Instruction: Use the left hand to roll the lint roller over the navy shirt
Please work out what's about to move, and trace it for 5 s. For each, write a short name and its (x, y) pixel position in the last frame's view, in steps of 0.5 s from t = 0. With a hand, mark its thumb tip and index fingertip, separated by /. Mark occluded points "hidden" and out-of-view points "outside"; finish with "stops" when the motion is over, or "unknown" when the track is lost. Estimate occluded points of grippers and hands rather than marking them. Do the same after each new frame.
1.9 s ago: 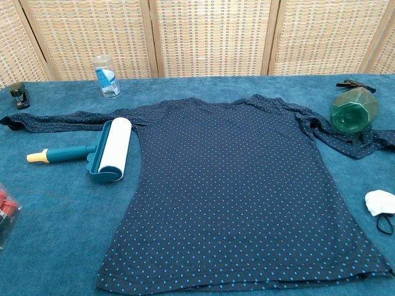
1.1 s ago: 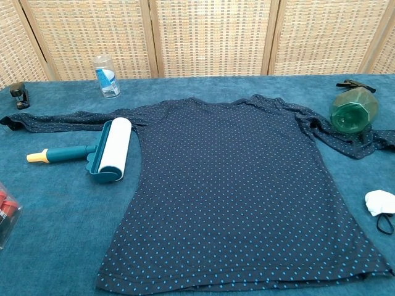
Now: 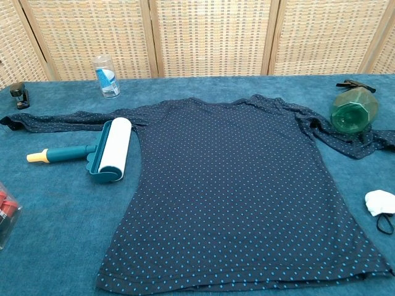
teal lint roller: (96, 152) (96, 152) (96, 152) (96, 152) (96, 152) (96, 152) (96, 150) (106, 129) (113, 122) (119, 127) (133, 137)
left robot hand: outside (15, 128)/(27, 100) (32, 142)/(41, 118) (50, 153)/(57, 134) (60, 158)/(65, 141) (66, 163)/(70, 146) (70, 162)/(74, 147) (78, 140)/(82, 123) (81, 129)/(89, 113) (87, 129)/(95, 114) (103, 135)/(112, 122)

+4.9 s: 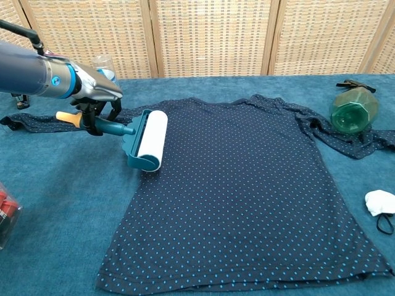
teal lint roller: (130, 136) (143, 142) (154, 145) (176, 147) (185, 148) (152, 147) (133, 145) (137, 146) (174, 148) (192, 150) (162, 146)
left robot hand: (101, 134)/(109, 121) (114, 137)/(121, 124) (123, 142)/(131, 129) (145, 147)/(153, 133) (153, 149)/(162, 135) (121, 148)/(131, 134) (102, 146)/(112, 132) (106, 148)/(115, 134) (141, 152)/(150, 137) (157, 154)/(168, 139) (129, 150)/(140, 135)

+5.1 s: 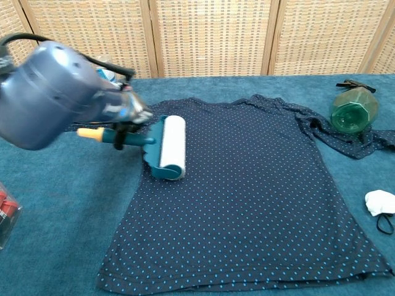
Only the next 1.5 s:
teal lint roller: (151, 144) (110, 140) (104, 142) (104, 142)
left robot hand: (119, 149)/(130, 134) (80, 146)/(90, 130) (68, 142)/(106, 104) (64, 117)/(96, 60)

